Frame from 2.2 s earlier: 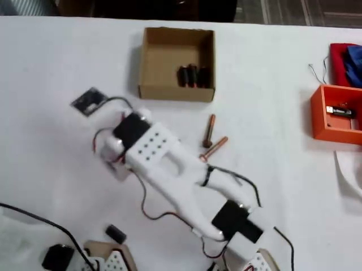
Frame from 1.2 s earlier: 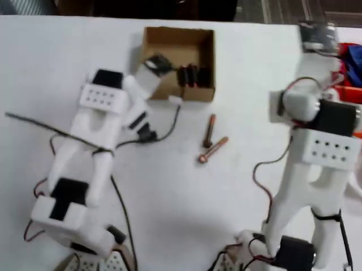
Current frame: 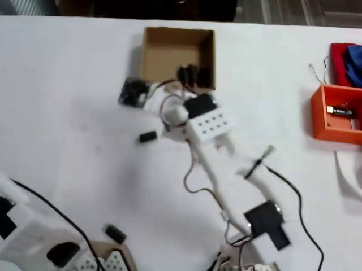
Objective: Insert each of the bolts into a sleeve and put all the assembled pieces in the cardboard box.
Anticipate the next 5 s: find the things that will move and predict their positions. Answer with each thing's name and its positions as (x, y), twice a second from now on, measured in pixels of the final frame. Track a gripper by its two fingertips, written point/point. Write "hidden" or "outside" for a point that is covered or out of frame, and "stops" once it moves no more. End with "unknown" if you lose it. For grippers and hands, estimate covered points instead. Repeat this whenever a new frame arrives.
left gripper: outside outside outside outside outside outside outside outside (99, 118)/(81, 112) (182, 141)/(169, 130) (203, 160)/(190, 146)
right gripper: (170, 133)/(179, 119) (153, 145)/(157, 127) (146, 148)/(148, 130) (147, 146)/(148, 129) (148, 144)/(147, 130) (149, 142)/(147, 131) (151, 139)/(149, 129) (170, 118)/(172, 110) (240, 88)/(249, 86) (350, 117)/(359, 122) (355, 125)/(361, 130)

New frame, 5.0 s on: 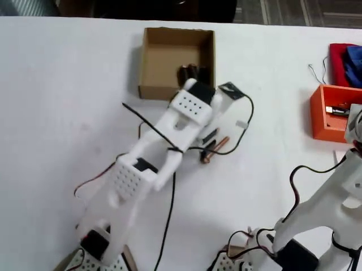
copper bolt: (215, 150) (215, 150) (215, 150) (215, 150) hidden hidden hidden hidden (120, 139) (104, 137) (96, 133)
left gripper: (203, 160)/(190, 146) (217, 157)/(201, 144) (214, 162)/(200, 148) (212, 165)/(199, 150) (219, 172)/(206, 155) (213, 167)/(203, 155) (206, 162)/(200, 155) (189, 151)/(185, 145) (102, 146)/(100, 136) (90, 145)/(87, 136) (86, 138)/(83, 130)

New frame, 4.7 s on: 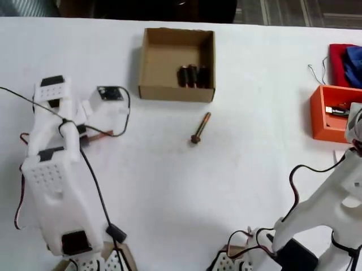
copper bolt: (97, 137) (96, 130) (96, 129) (96, 128) (96, 128) (96, 131) (96, 132) (97, 120) (100, 119) (104, 120) (107, 121)
left gripper: (85, 145)/(82, 135) (86, 134)/(83, 126) (95, 132)/(83, 126) (103, 130)/(84, 125) (100, 123)/(78, 121) (94, 125)/(75, 123) (93, 128)/(76, 126) (97, 114)/(88, 114) (102, 114)/(94, 114) (107, 119)/(99, 118) (111, 123)/(103, 121)
right gripper: (355, 124)/(361, 129) (355, 124)/(361, 129) (355, 124)/(361, 128) (356, 123)/(361, 128) (356, 123)/(361, 128) (356, 123)/(361, 128) (356, 123)/(361, 128) (356, 123)/(361, 128) (348, 118)/(355, 123) (339, 112)/(348, 116) (331, 107)/(342, 111)

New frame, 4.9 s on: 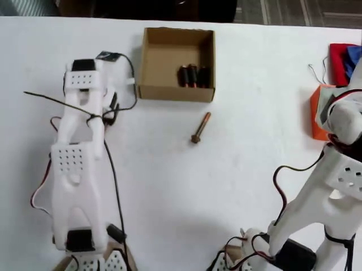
black sleeve: hidden hidden hidden (310, 89) (247, 97) (211, 101) (194, 94) (189, 88) (187, 89) (187, 89) hidden
copper bolt: (106, 121) (107, 121) hidden hidden (54, 90) (73, 79) (104, 53) (151, 50) (175, 55) (181, 54) (183, 61)
left gripper: (111, 124)/(103, 121) (112, 122)/(104, 120) (108, 104)/(99, 101) (95, 81)/(86, 80) (61, 94)/(49, 95) (73, 73)/(60, 77) (97, 34)/(83, 41) (148, 31)/(134, 34) (178, 39)/(163, 36) (186, 39)/(171, 36) (189, 48)/(174, 45)
right gripper: (331, 107)/(342, 111) (331, 107)/(342, 111) (324, 100)/(337, 102) (302, 90)/(318, 90) (239, 97)/(253, 95) (203, 98)/(217, 95) (187, 91)/(201, 88) (182, 85)/(197, 83) stops

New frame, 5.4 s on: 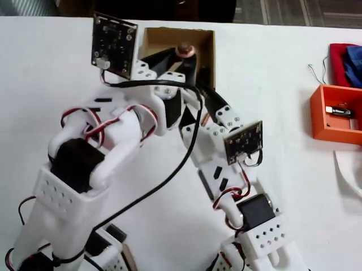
black sleeve: hidden hidden hidden (185, 92) (189, 74) (196, 41) hidden hidden hidden hidden hidden
copper bolt: (185, 67) (186, 81) (186, 84) (186, 89) (189, 71) (196, 37) hidden hidden hidden hidden hidden
left gripper: (192, 56)/(177, 52) (193, 78)/(179, 73) (190, 88)/(175, 80) (165, 77)/(143, 71) (105, 80)/(76, 79) (68, 133)/(43, 135) (71, 164)/(53, 167) (78, 176)/(61, 180) stops
right gripper: (180, 87)/(195, 84) (179, 87)/(193, 84) (179, 87)/(194, 84) (179, 91)/(193, 87) (182, 73)/(196, 70) (185, 43)/(198, 40) (176, 53)/(187, 51) (173, 58)/(184, 56) (171, 61)/(182, 59) (170, 61)/(181, 60) (170, 64)/(181, 63)

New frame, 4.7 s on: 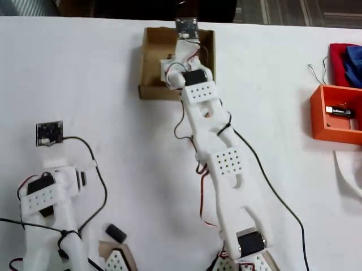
left gripper: (79, 177)/(62, 181) (79, 177)/(62, 181) (79, 177)/(62, 181) (79, 177)/(62, 181) (79, 177)/(62, 181) (81, 196)/(65, 189) (82, 202)/(74, 190) (91, 218)/(91, 203) (100, 226)/(103, 213) (96, 222)/(96, 207) (24, 166)/(19, 168)
right gripper: (170, 62)/(181, 60) (170, 66)/(181, 65) (169, 69)/(181, 68) (170, 66)/(184, 64) (174, 58)/(189, 56) (199, 37)/(215, 36) (227, 32)/(244, 33) (248, 29)/(265, 31) (252, 29)/(269, 31) (253, 30)/(270, 32) (213, 44)/(230, 44)

